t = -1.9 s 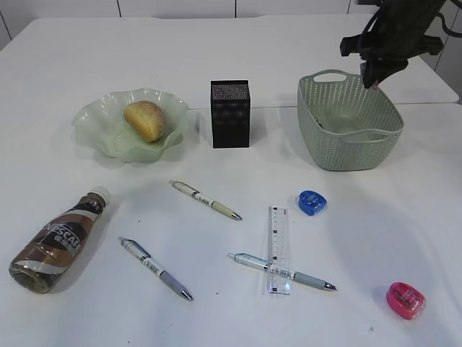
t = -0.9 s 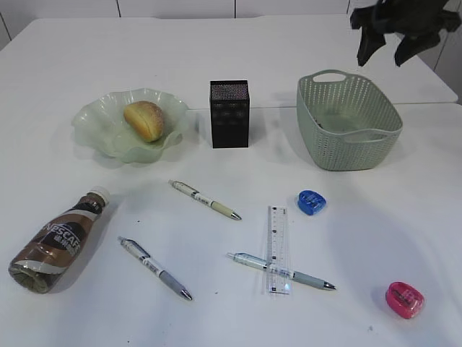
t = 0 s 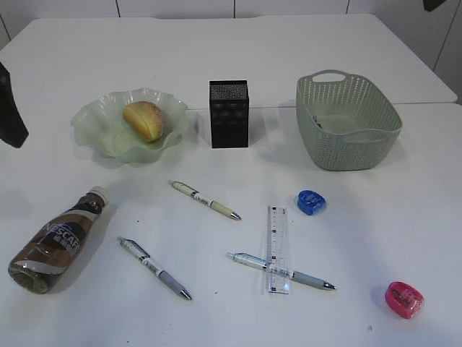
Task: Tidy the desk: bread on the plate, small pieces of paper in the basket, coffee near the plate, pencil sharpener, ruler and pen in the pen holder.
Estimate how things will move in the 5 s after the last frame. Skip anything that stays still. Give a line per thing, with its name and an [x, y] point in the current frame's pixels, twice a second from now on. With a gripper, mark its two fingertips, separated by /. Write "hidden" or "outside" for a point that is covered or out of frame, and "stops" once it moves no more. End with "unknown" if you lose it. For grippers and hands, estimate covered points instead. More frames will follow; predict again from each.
brown Nescafe coffee bottle: [57, 243] [57, 243] [57, 243] [57, 243] [57, 243] [57, 243] [56, 243] [54, 244] [57, 214] [57, 153] [62, 127]
robot's left gripper: outside/[17, 142] [7, 184]/[53, 196] [27, 191]/[69, 203] [41, 211]/[80, 222] [48, 217]/[85, 228] [52, 225]/[88, 235] [56, 233]/[86, 242] [60, 235]/[79, 241] [62, 204]/[81, 209] [59, 129]/[80, 132] [56, 114]/[77, 117]
robot's right gripper: [430, 2]/outside [435, 21]/outside stops

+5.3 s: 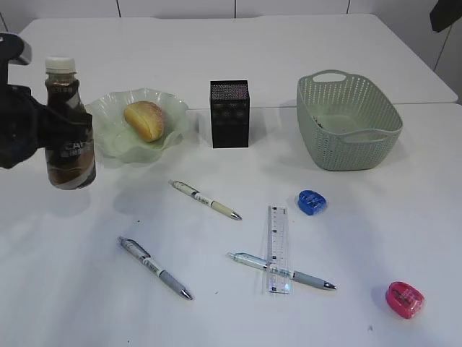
brown Nescafe coffee bottle: [69, 129] [88, 127] [100, 127] [103, 142] [106, 158] stops
robot's left gripper: [64, 114]/[85, 117] [85, 115]/[104, 118] [95, 116]/[113, 119] [96, 126]/[114, 129] [102, 147]/[119, 150] [100, 146]/[121, 150] [97, 142]/[125, 146] [93, 119]/[123, 125] [78, 78]/[110, 84] [38, 52]/[75, 60] outside/[20, 102]
robot's right gripper: [437, 22]/outside [437, 22]/outside [437, 22]/outside [437, 22]/outside [437, 22]/outside [437, 22]/outside [437, 22]/outside [437, 22]/outside [437, 22]/outside [437, 22]/outside [449, 7]/outside

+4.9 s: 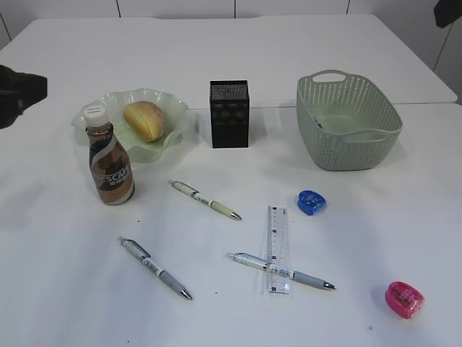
robot's left gripper: outside/[32, 87] outside outside outside outside outside outside outside stops
robot's right gripper: [440, 18]/outside [444, 77]/outside [436, 161]/outside [428, 225]/outside [435, 281]/outside [415, 278]/[443, 257] [400, 289]/[427, 268] [391, 292]/[418, 272] [392, 300]/[418, 280] [396, 307]/[421, 286] [394, 318]/[419, 298]

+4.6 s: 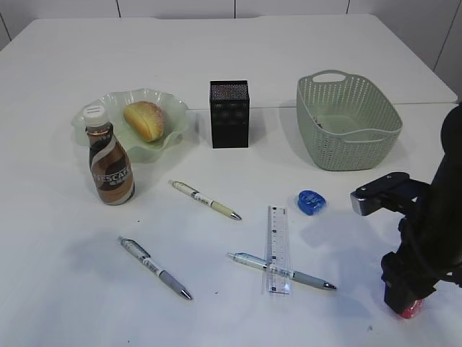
pink pencil sharpener: [405, 300] [405, 300] [405, 300] [405, 302] [394, 288] [368, 235] [341, 183] [310, 143] [277, 104] [247, 69] [231, 64]
robot's right gripper: [396, 311]/[421, 290] [394, 320]/[419, 300] [393, 316]/[415, 298] [396, 313]/[413, 299] [395, 323]/[412, 311] [378, 290]/[397, 281] [329, 191]/[346, 184] [285, 103]/[304, 98] [255, 91]/[273, 87] [240, 69]/[256, 64] [226, 62]/[242, 55]

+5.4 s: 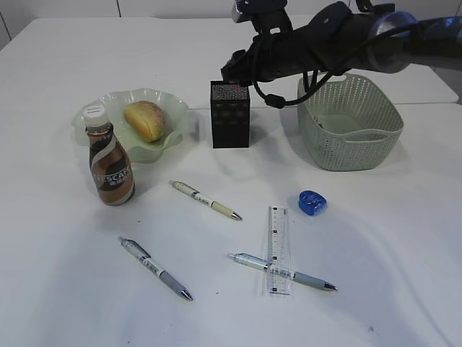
robot's right gripper: [228, 74]/[244, 69] [222, 78]/[238, 73] [222, 76]/[238, 72] [221, 84]/[238, 79] [218, 87]/[237, 81] [233, 77]/[251, 69] [282, 101]/[301, 93] [286, 103]/[307, 95] [287, 123]/[309, 115] [307, 156]/[329, 145] [308, 175]/[329, 164]

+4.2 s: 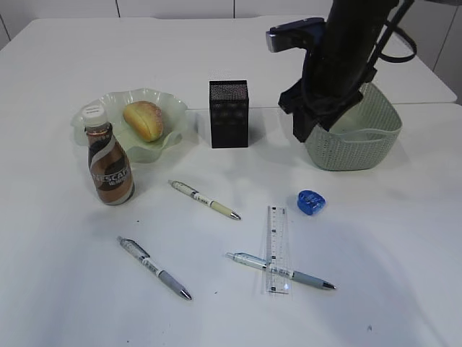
robot's right gripper: [299, 137]/[321, 127] [309, 165]/[331, 154] [308, 181]/[328, 170] [305, 194]/[329, 181] [299, 200]/[322, 187] [296, 197]/[319, 184] [296, 205]/[319, 192] [298, 209]/[320, 196] [299, 211]/[321, 197] [300, 213]/[322, 199] [303, 211]/[318, 202]

